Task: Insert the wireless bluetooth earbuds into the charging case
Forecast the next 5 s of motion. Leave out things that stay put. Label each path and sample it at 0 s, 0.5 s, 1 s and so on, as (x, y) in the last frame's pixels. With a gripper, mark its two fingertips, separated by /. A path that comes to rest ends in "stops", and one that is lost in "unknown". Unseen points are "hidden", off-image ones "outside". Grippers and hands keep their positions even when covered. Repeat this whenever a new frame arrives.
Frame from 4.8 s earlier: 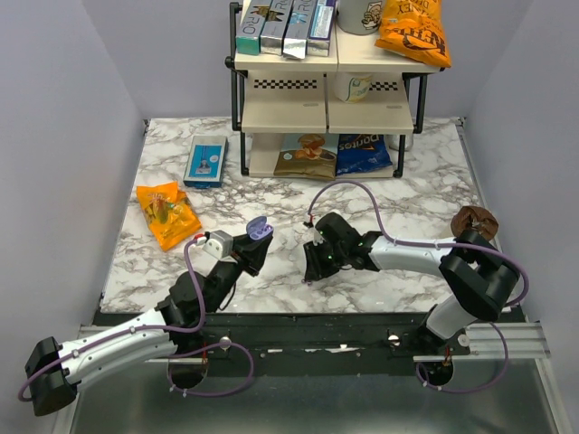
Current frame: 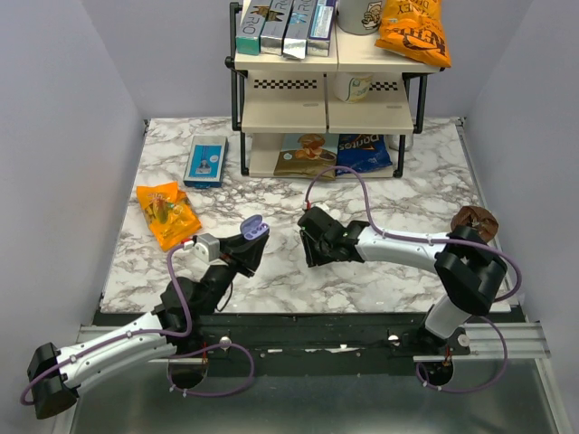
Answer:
robot's right gripper: (308, 261)/(319, 258) (312, 262)/(324, 258) (318, 258)/(325, 255) (323, 256)/(324, 255) (326, 249)/(326, 249) (322, 250)/(330, 246) (320, 256)/(329, 250) (320, 253)/(326, 250) (322, 250)/(323, 250) (323, 246)/(323, 246) (320, 249)/(329, 246)

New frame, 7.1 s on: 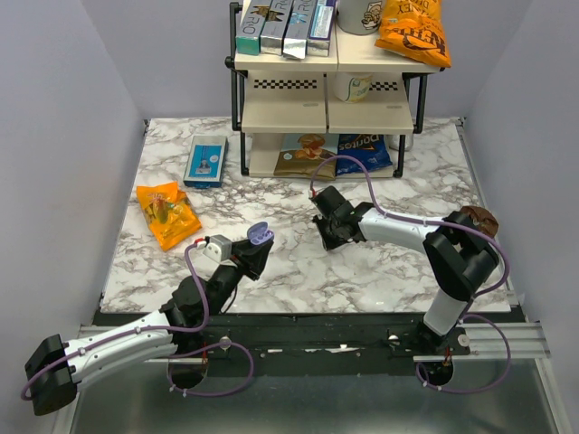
robot's right gripper: (325, 247)/(327, 246) (325, 245)/(325, 245) (327, 246)/(327, 246) (322, 238)/(332, 235) (321, 240)/(329, 237) (321, 242)/(327, 240) (322, 238)/(322, 238) (321, 234)/(322, 234) (317, 233)/(326, 229) (320, 231)/(320, 231) (319, 230)/(319, 230)

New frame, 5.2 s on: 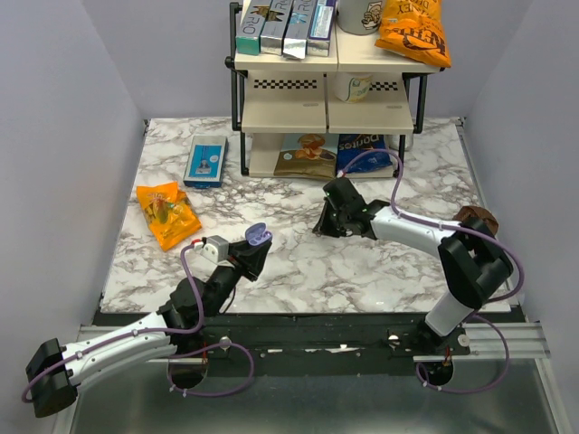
small purple earbud: (318, 233) (319, 237) (319, 241) (319, 242) (319, 243) (318, 244) (316, 245) hidden hidden hidden hidden
robot's right gripper: (316, 231)/(317, 232) (315, 238)/(323, 241) (326, 238)/(334, 237) (321, 230)/(327, 229) (325, 237)/(329, 236) (322, 248)/(328, 246) (314, 238)/(322, 235) (305, 248)/(315, 244) stops

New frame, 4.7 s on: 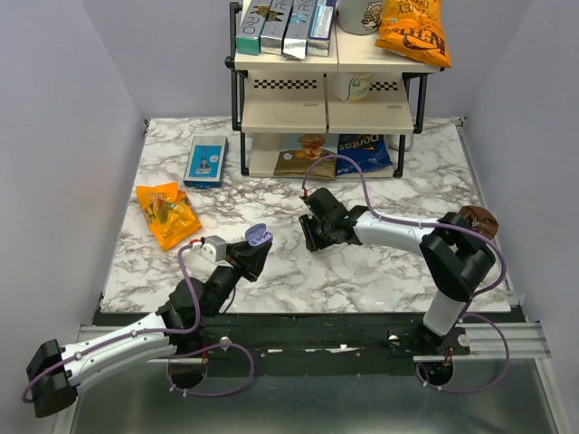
lavender charging case: (259, 235) (258, 235) (257, 235) (262, 237) (270, 240) (279, 243) (288, 246) (297, 249) (305, 253) (314, 256) (319, 258)
robot's left gripper: (264, 238)/(271, 242) (263, 238)/(270, 241) (262, 238)/(269, 242) (262, 239)/(269, 242) (262, 238)/(269, 242) (262, 237)/(269, 241) (300, 254)/(305, 262) (317, 259)/(320, 269) (320, 260)/(323, 270) stops
robot's right gripper: (308, 247)/(317, 243) (305, 245)/(314, 241) (308, 240)/(309, 240) (307, 240)/(308, 240) (305, 240)/(306, 240) (311, 242)/(311, 242) (326, 268)/(326, 267) (326, 272)/(326, 271) (325, 275)/(325, 274) (320, 273)/(320, 273) (318, 268)/(319, 268)

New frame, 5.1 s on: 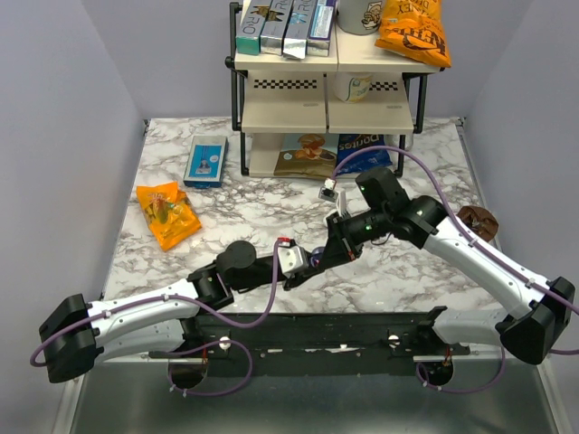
lavender charging case: (318, 258) (318, 257) (319, 257) (319, 257) (319, 258) (320, 257) (320, 256) (318, 255) (315, 253) (289, 244) (280, 244)
robot's left gripper: (322, 260)/(325, 269) (323, 260)/(325, 270) (323, 258)/(326, 268) (323, 257)/(326, 267) (325, 260)/(328, 269) (324, 258)/(327, 268) (324, 258)/(327, 267) (323, 260)/(327, 269) (318, 256)/(323, 264) (292, 247)/(299, 252) (284, 247)/(291, 252)
robot's right gripper: (318, 268)/(319, 268) (318, 268)/(318, 268) (317, 267)/(319, 265) (318, 264)/(321, 262) (318, 263)/(319, 263) (315, 261)/(317, 260) (315, 258)/(318, 256) (311, 250)/(314, 249) (328, 210)/(335, 207) (351, 275)/(360, 274) (341, 283)/(352, 281)

